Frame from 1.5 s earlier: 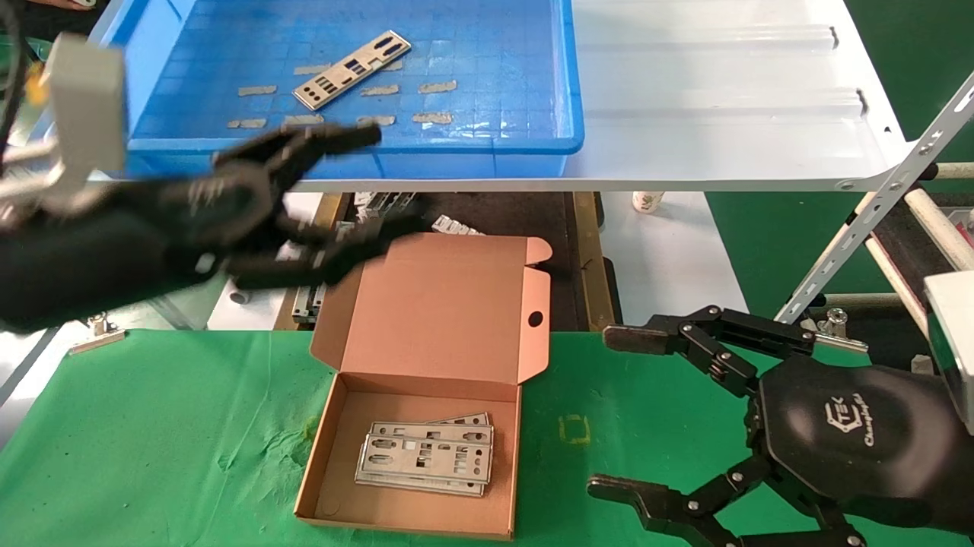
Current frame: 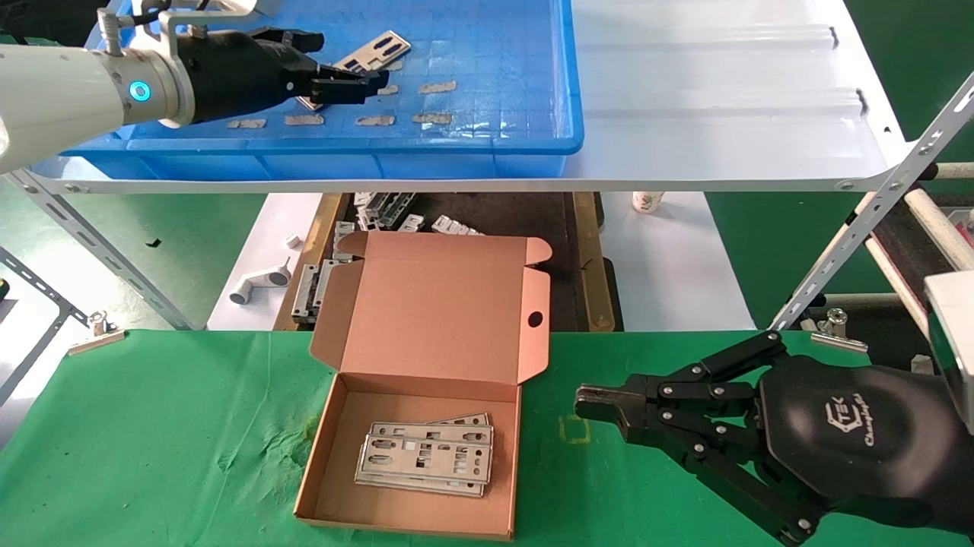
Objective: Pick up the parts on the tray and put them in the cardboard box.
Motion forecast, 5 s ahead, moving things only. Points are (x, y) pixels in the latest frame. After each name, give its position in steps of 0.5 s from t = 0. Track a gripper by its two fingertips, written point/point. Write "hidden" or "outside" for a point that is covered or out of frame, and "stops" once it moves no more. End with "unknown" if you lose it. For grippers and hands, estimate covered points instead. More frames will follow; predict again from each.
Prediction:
perforated metal plate: (352, 70) (353, 71) (355, 73) (356, 74) (348, 73) (338, 30) (366, 5) (411, 134) (444, 424) (432, 441) (434, 442)
left gripper: (323, 41)/(387, 78) (332, 45)/(385, 74) (341, 49)/(384, 71) (350, 53)/(382, 68) (342, 52)/(373, 67) (334, 7)/(368, 21) (379, 0)/(411, 9) (431, 99)/(438, 155) (472, 395)/(457, 453) (449, 416)/(446, 460) (450, 416)/(451, 462)

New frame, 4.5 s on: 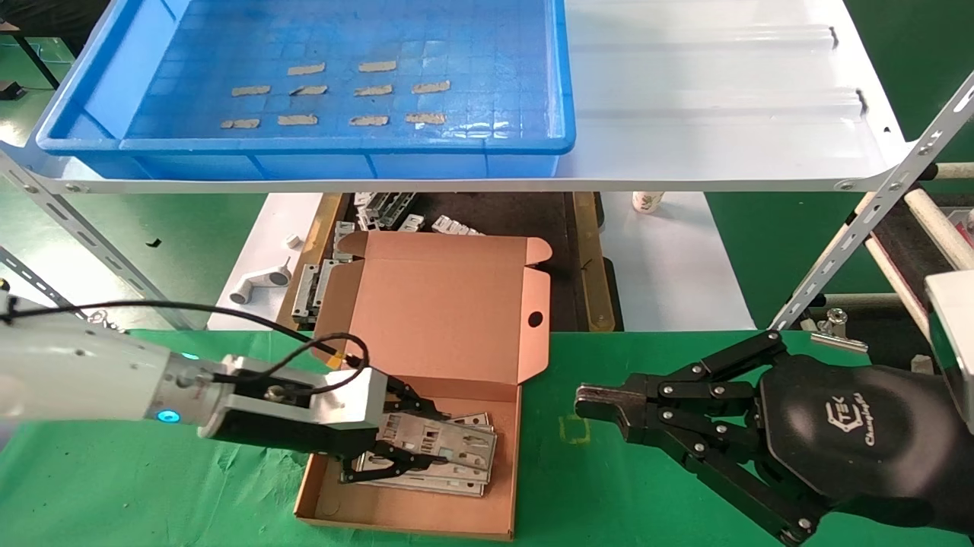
left gripper: (449, 416)/(446, 460) (450, 416)/(451, 462) (450, 383)/(451, 455) (443, 357)/(447, 451) (431, 339)/(440, 448) (419, 321)/(432, 446) (394, 327)/(399, 490) (387, 331)/(387, 506) (390, 328)/(391, 499) stops
right gripper: (578, 397)/(577, 407) (578, 397)/(577, 407) (578, 397)/(577, 407) (584, 384)/(580, 424) (594, 362)/(585, 452) (604, 340)/(589, 481) (611, 332)/(595, 494) stops

